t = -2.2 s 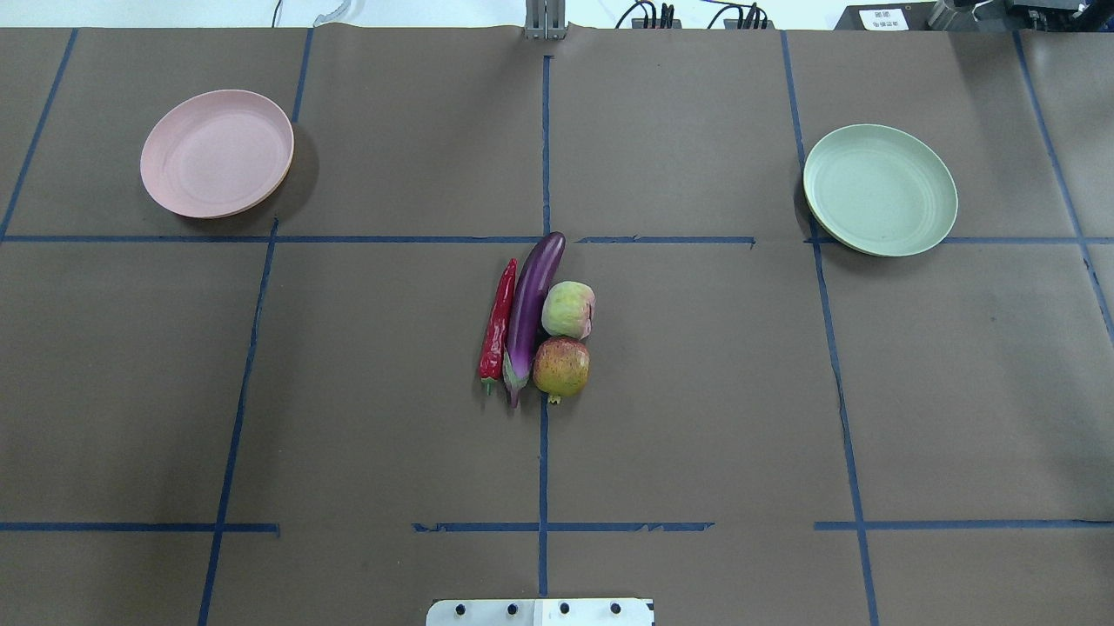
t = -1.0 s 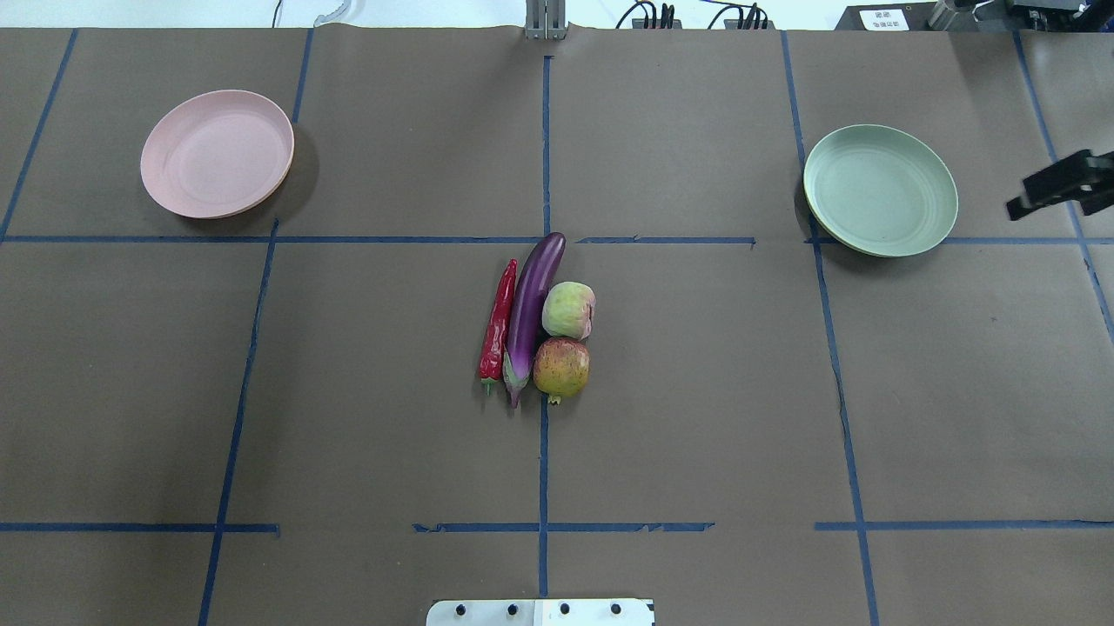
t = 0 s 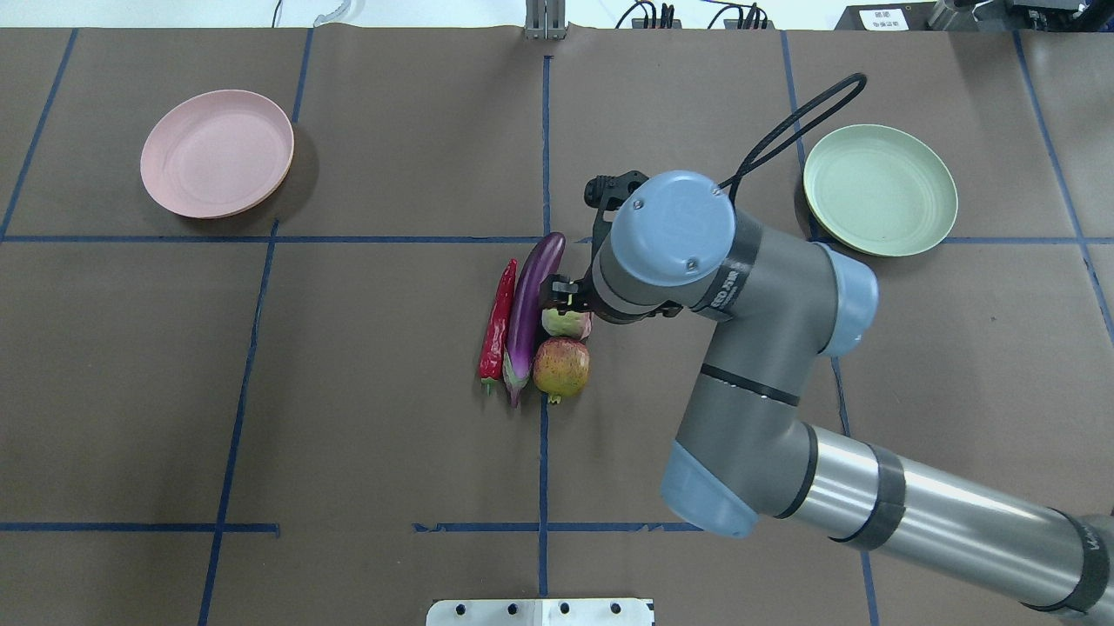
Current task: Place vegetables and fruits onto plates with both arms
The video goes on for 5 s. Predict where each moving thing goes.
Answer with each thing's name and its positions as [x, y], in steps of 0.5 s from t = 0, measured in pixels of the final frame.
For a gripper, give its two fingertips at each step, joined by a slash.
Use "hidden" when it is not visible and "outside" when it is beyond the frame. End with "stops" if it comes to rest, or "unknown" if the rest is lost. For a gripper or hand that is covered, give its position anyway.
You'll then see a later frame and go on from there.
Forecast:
red-yellow pomegranate: [560, 367] [560, 367] [560, 367] [552, 363] [599, 297] [699, 220] [849, 163] [908, 175] [922, 194] stops
pale green peach: [567, 309] hidden hidden hidden hidden [569, 286] stops
robot's right gripper: [565, 309]/[635, 313] [531, 341]/[599, 341] [530, 362]/[596, 360] [526, 364]/[581, 362] [540, 306]/[596, 306] [671, 207]/[724, 199] [821, 163]/[869, 146] [882, 182]/[926, 167] [891, 189]/[945, 172] [932, 152]/[987, 141] [1021, 168]/[1078, 162]

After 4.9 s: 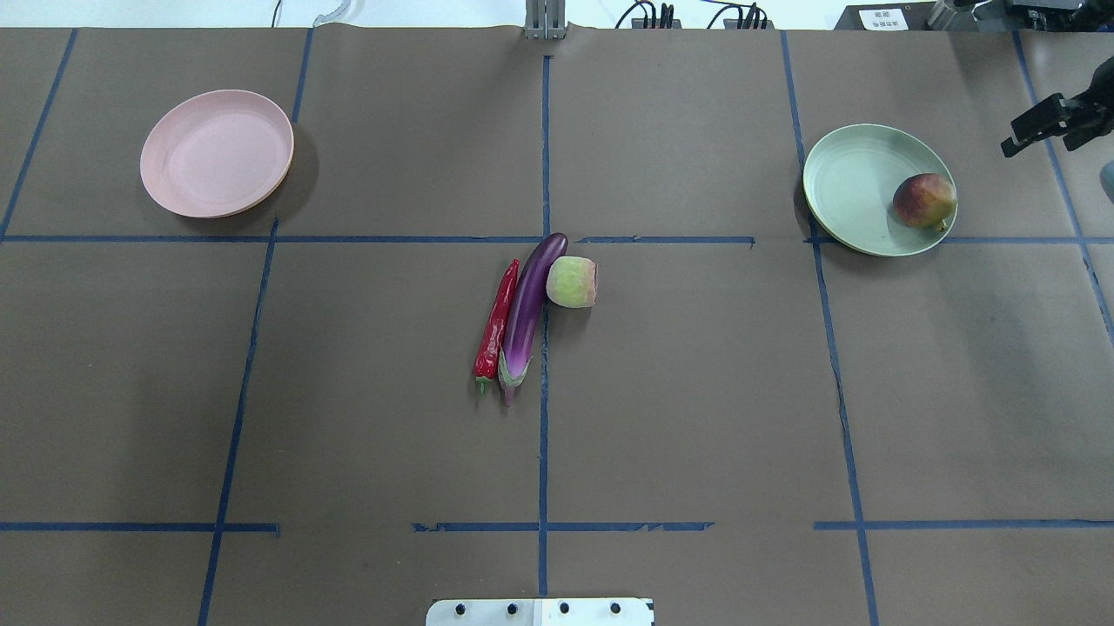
purple eggplant: [527, 313] [527, 313] [527, 313] [527, 313] [528, 312] [530, 311] [531, 310] [415, 226] [296, 151] [205, 142] [194, 157]
robot's left gripper: outside [61, 214]/[125, 228] [304, 284]/[370, 287] [456, 333]/[524, 332] [489, 349]/[544, 350] [496, 346]/[536, 347] [509, 334]/[530, 334] [443, 269]/[466, 267] [263, 172]/[282, 173] [180, 161]/[198, 163] [151, 170]/[200, 176]
robot's right gripper: [1004, 157]/[1061, 151] [1062, 209]/outside [1068, 216]/outside [1068, 216]/outside [1068, 216]/outside [1068, 216]/outside [1067, 216]/outside [1067, 215]/outside [1065, 215]/outside [1059, 214]/outside [1049, 212]/[1107, 205]

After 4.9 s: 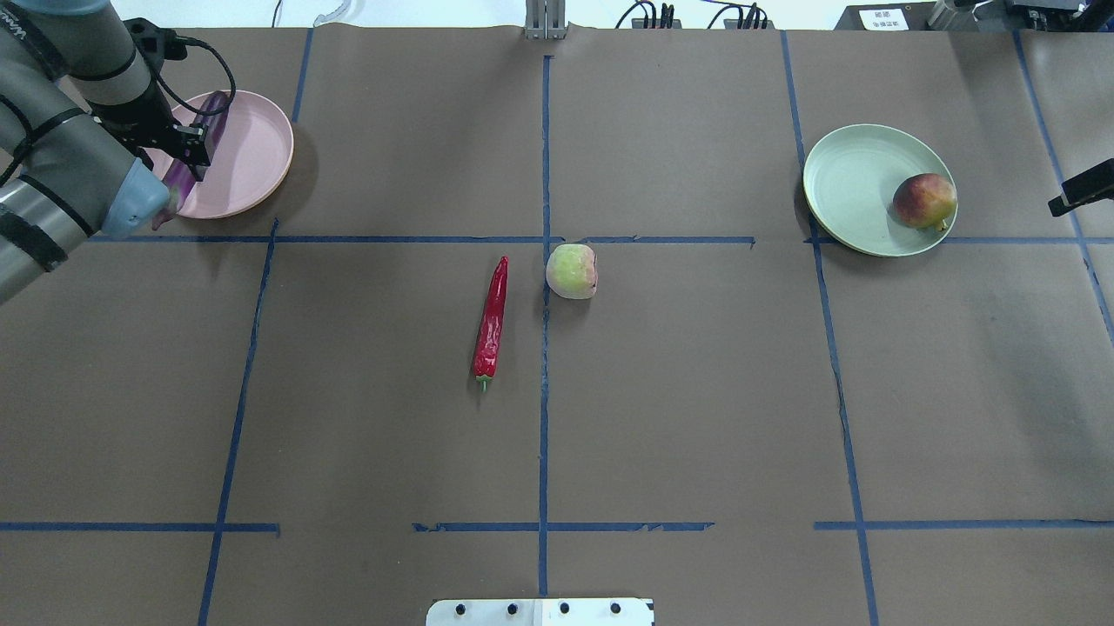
pale green peach: [573, 271] [573, 271] [573, 271] [573, 271] [573, 271] [573, 271] [570, 263] [627, 210] [753, 159] [846, 172] [855, 200]
robot's left gripper: [157, 172]/[197, 177] [124, 146]/[190, 152] [51, 144]/[117, 154] [36, 152]/[104, 162] [38, 155]/[107, 163] [40, 157]/[109, 165] [42, 159]/[110, 167] [51, 163]/[120, 169] [94, 177]/[161, 183] [117, 184]/[185, 190] [122, 184]/[189, 190]
robot's right gripper: [1051, 212]/[1109, 206] [976, 199]/[1032, 192] [768, 203]/[829, 204] [598, 236]/[665, 240] [539, 253]/[604, 256] [538, 276]/[601, 275] [541, 274]/[587, 273] [575, 217]/[621, 215] [732, 156]/[778, 147] [830, 180]/[872, 170] [830, 189]/[886, 176]

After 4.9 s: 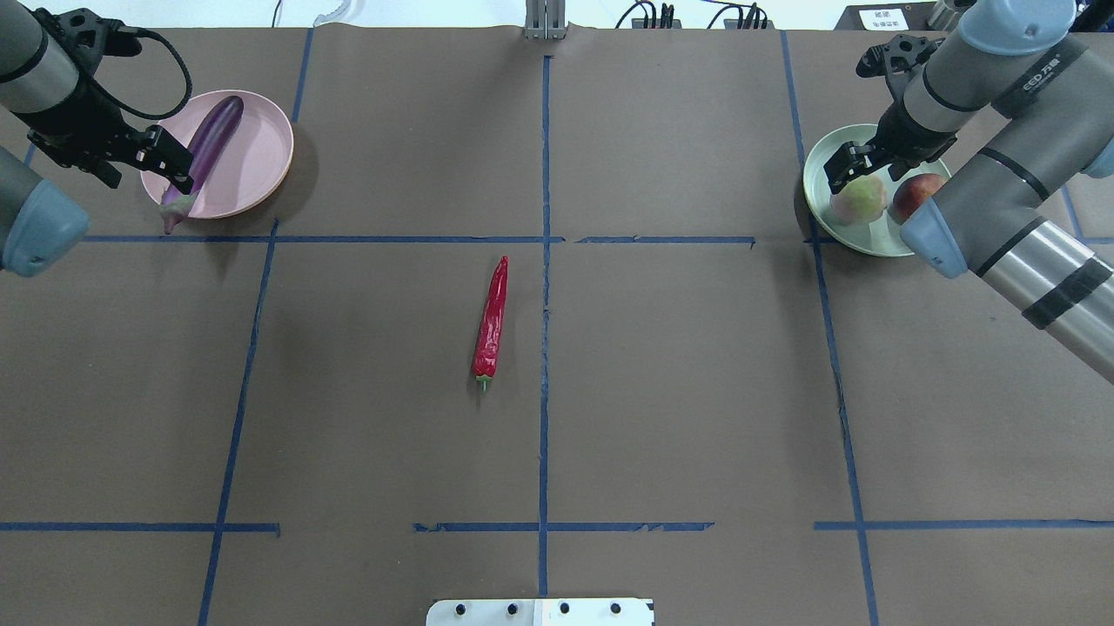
red chili pepper: [493, 323] [493, 323] [493, 323] [493, 323] [493, 323] [493, 323] [416, 264] [319, 190] [228, 127] [234, 150] [254, 153]
robot's left gripper: [121, 183]/[188, 190] [167, 188]/[234, 196] [290, 228]/[357, 231] [385, 296]/[452, 297] [445, 358]/[507, 359] [460, 369]/[508, 370] [465, 335]/[485, 335] [339, 236]/[359, 233] [211, 171]/[234, 171] [182, 168]/[239, 170] [42, 174]/[114, 191]
robot's right gripper: [833, 191]/[885, 179] [867, 153]/[926, 145] [1011, 180]/[1071, 165] outside outside stops

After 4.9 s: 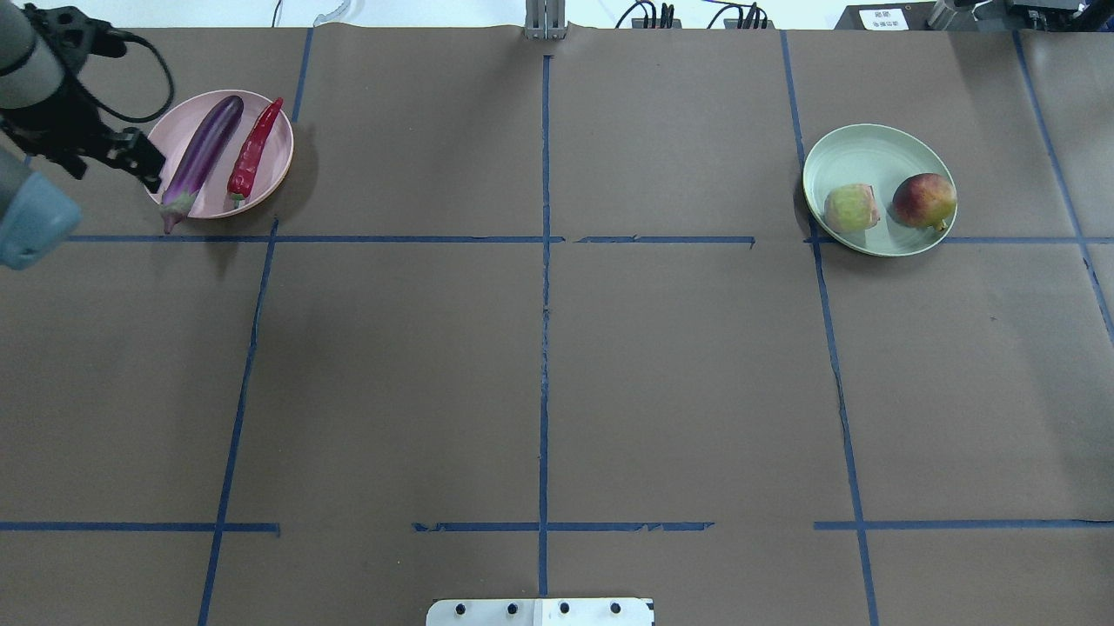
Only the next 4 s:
robot's left gripper: [84, 174]/[154, 188] outside outside outside stops

